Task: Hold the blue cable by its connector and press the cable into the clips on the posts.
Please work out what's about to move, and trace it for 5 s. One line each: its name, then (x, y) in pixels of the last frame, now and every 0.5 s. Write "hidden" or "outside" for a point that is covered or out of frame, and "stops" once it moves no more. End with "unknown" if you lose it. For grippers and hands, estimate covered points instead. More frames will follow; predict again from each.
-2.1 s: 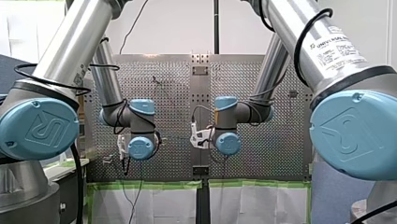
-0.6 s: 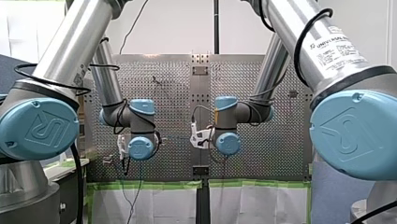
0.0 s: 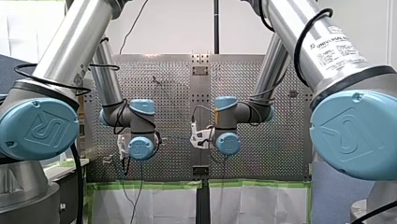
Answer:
blue cable: (141, 172) (141, 172) (141, 172) (141, 172) (141, 172) (141, 172) (140, 173) (138, 177) (135, 183) (135, 181) (140, 168)
robot's left gripper: (156, 136) (156, 136) (156, 136) (156, 136) (156, 136) (156, 136) (156, 136) (156, 137) (152, 146) (153, 145) (154, 133)
robot's right gripper: (212, 133) (212, 133) (212, 133) (212, 133) (212, 133) (212, 133) (212, 140) (213, 150) (213, 150) (214, 149) (211, 132)

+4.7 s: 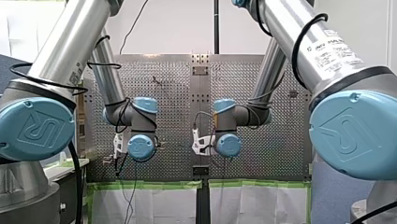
blue cable: (136, 176) (142, 163) (139, 151) (136, 141) (135, 140) (129, 139) (126, 134) (128, 133) (125, 135) stops
robot's left gripper: (153, 142) (155, 123) (151, 107) (151, 91) (148, 92) (144, 85) (143, 81) (142, 80) (144, 78) (141, 71) (143, 77)
robot's right gripper: (214, 143) (207, 121) (203, 92) (199, 84) (197, 83) (197, 87) (197, 83) (192, 80) (185, 78) (185, 82) (186, 77)

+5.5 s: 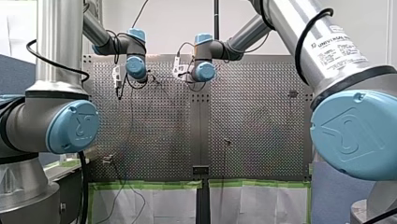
blue cable: (128, 137) (126, 137) (128, 139) (125, 139) (121, 139) (116, 140) (114, 140) (117, 139) (123, 139) (130, 138) (137, 138)
robot's left gripper: (144, 77) (146, 79) (146, 82) (145, 81) (146, 80) (145, 80) (142, 80) (136, 85) (141, 80) (144, 77) (147, 81)
robot's right gripper: (188, 77) (185, 80) (187, 81) (188, 81) (192, 80) (194, 83) stops

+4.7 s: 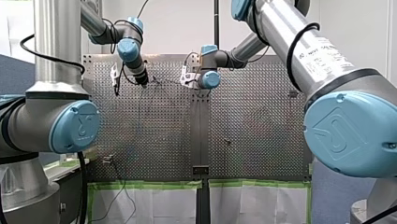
robot's left gripper: (145, 81) (149, 78) (150, 75) (151, 75) (155, 74) (163, 75) (164, 80) (167, 78) (168, 77) (168, 77) (173, 87)
robot's right gripper: (194, 84) (194, 84) (195, 84) (195, 84) (196, 85) (197, 83) (198, 82) (200, 82) (201, 83) (200, 83) (204, 91)

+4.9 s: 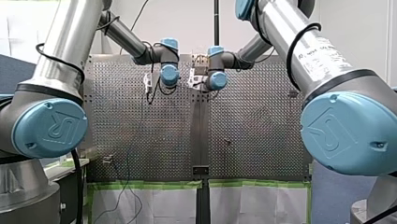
blue cable: (136, 136) (134, 137) (131, 139) (131, 141) (132, 142) (121, 140) (125, 139) (134, 139) (140, 140) stops
robot's left gripper: (172, 83) (183, 101) (191, 114) (190, 122) (193, 135) (200, 135) (206, 136) (207, 137) (211, 143) (213, 146) (217, 144)
robot's right gripper: (202, 88) (207, 99) (214, 111) (219, 122) (225, 126) (231, 137) (242, 147) (248, 149) (249, 153) (251, 147) (259, 146)

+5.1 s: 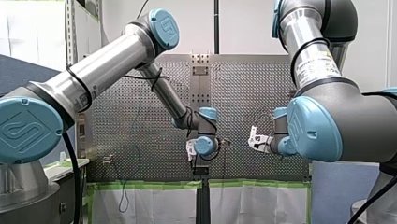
robot's left gripper: (217, 144) (221, 141) (222, 142) (224, 140) (223, 138) (225, 141) (225, 140) (224, 143) (220, 143) (220, 143) (221, 135)

